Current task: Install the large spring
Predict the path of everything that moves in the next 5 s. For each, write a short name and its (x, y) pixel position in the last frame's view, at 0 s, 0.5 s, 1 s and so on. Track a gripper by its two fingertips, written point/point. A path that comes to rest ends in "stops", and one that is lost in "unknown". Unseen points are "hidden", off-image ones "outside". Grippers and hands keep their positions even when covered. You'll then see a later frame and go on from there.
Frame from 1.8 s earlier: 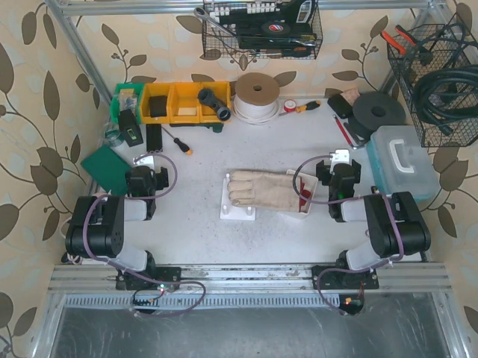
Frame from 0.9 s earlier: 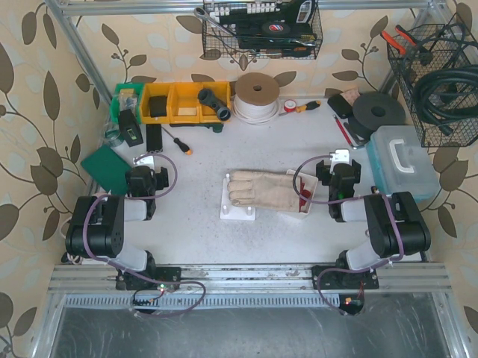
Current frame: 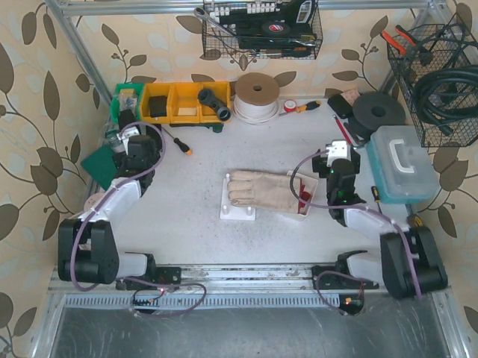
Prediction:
beige work glove: (264, 190) (264, 190) (264, 190) (264, 190) (264, 190) (264, 190) (264, 190) (271, 168) (271, 130) (273, 133) (274, 138)
robot's left gripper: (121, 156)/(148, 147) (116, 158)/(145, 146) (159, 192)/(187, 185) (180, 189)/(207, 186) (180, 189)/(207, 185) (185, 189)/(211, 185) (194, 191)/(219, 188) (195, 189)/(219, 186) stops
robot's right gripper: (320, 150)/(351, 149) (321, 143)/(352, 147) (314, 162)/(340, 169) (289, 182)/(310, 185) (284, 184)/(303, 187) (285, 186)/(302, 189) (292, 189)/(293, 189) (289, 154)/(291, 154) (277, 108)/(279, 109) (295, 123)/(296, 123) (299, 127)/(317, 131)

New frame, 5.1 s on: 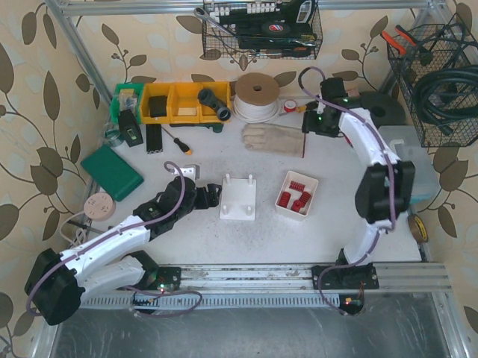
large red spring: (285, 199) (285, 199) (285, 199) (285, 199) (286, 200) (287, 201) (287, 193) (294, 175) (299, 161) stops
robot's left gripper: (198, 189)/(221, 188) (198, 189)/(220, 187) (197, 188)/(220, 187) (198, 189)/(220, 188) (197, 189)/(220, 188) (197, 189)/(220, 187) (200, 190)/(222, 188) (241, 187)/(252, 182) (279, 161)/(284, 157) (284, 167)/(290, 164) (280, 168)/(289, 167)
robot's right gripper: (302, 128)/(322, 132) (294, 182)/(307, 183) (287, 191)/(298, 191) (281, 194)/(292, 195) (283, 197)/(292, 198) (282, 195)/(290, 195) (281, 178)/(289, 179) (292, 164)/(298, 168) (301, 151)/(304, 157) (304, 146)/(305, 153) (304, 150)/(304, 157)

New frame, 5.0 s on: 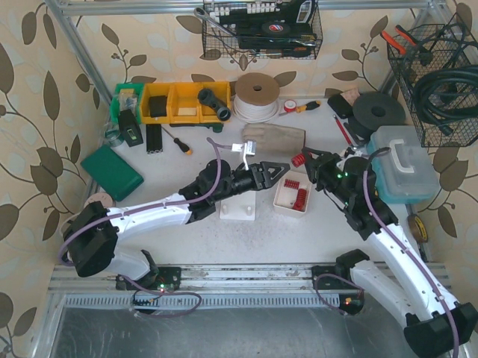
large red spring: (300, 160) (297, 157) (295, 158) (294, 159) (294, 159) (292, 163) (271, 166) (221, 164) (226, 166) (226, 166) (223, 171)
robot's left gripper: (280, 168)/(289, 167) (289, 167)/(297, 166) (291, 164)/(299, 164) (290, 164)/(298, 163) (293, 162)/(298, 162) (290, 166)/(296, 166) (269, 169)/(276, 169) (214, 168)/(223, 167) (221, 169)/(231, 170) (222, 166)/(231, 168) (219, 171)/(227, 172)
robot's right gripper: (304, 150)/(304, 157) (301, 148)/(300, 155) (299, 149)/(298, 156) (299, 150)/(298, 157) (299, 150)/(299, 157) (301, 149)/(301, 167) (297, 151)/(309, 173) (268, 167)/(293, 175) (277, 171)/(305, 175) stops

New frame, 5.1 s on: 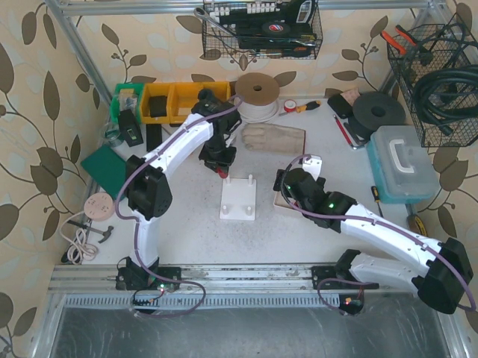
robot's left gripper: (218, 172)/(227, 174) (220, 174)/(228, 175) (222, 173)/(230, 175) (221, 173)/(230, 175) (219, 174)/(228, 175) (217, 176)/(225, 177) (214, 175)/(229, 179) (212, 165)/(234, 169) (201, 182)/(222, 181) (210, 194)/(228, 193) (208, 193)/(225, 192)
robot's right gripper: (279, 171)/(308, 177) (280, 171)/(308, 177) (280, 171)/(309, 177) (280, 170)/(309, 177) (280, 170)/(309, 177) (280, 170)/(308, 176) (280, 170)/(308, 176) (281, 170)/(310, 177) (301, 166)/(326, 175) (291, 191)/(309, 193) (286, 187)/(303, 189)

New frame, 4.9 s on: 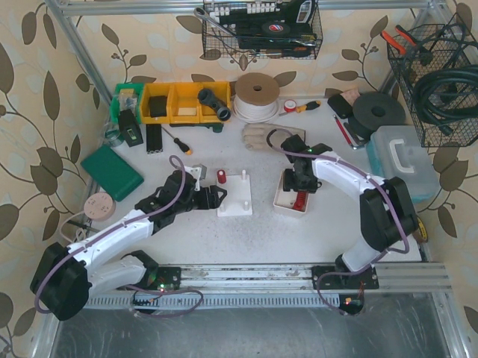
large red spring: (298, 204) (298, 204) hidden (291, 202) (286, 198) (286, 197) (286, 197) (285, 197) (287, 195) (283, 178) (274, 177)
large red spring: (301, 196) (301, 196) hidden hidden hidden hidden hidden hidden hidden (294, 189) (294, 189)
robot's right gripper: (287, 189)/(304, 190) (284, 191)/(301, 192) (283, 203)/(300, 206) (275, 196)/(291, 199) (271, 191)/(287, 193) (277, 188)/(294, 189) (277, 190)/(294, 191) (281, 192)/(291, 193) (283, 189)/(292, 190) (285, 178)/(293, 178) (273, 172)/(281, 172)

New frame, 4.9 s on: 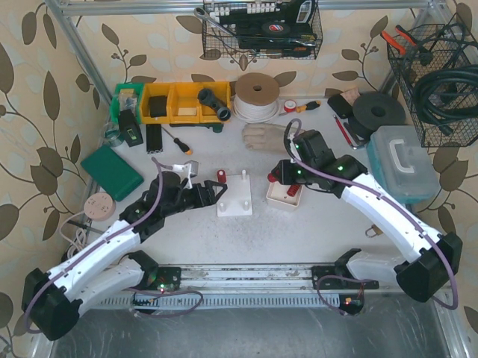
large red spring: (274, 177) hidden hidden (245, 168) (244, 166) (244, 167) (244, 169) (244, 171) (244, 174) stops
robot's left gripper: (211, 190)/(226, 187) (192, 202)/(210, 198) (185, 199)/(205, 194) (184, 200)/(205, 194) (185, 200)/(206, 195) stops
robot's right gripper: (273, 172)/(281, 172) (259, 160)/(268, 158) (246, 159)/(255, 156) (240, 163)/(248, 161) (240, 163)/(248, 161) (239, 162)/(247, 159) (240, 166)/(248, 163) (240, 167)/(248, 165) (240, 171)/(248, 168) (241, 173)/(249, 171) (242, 176)/(255, 172)

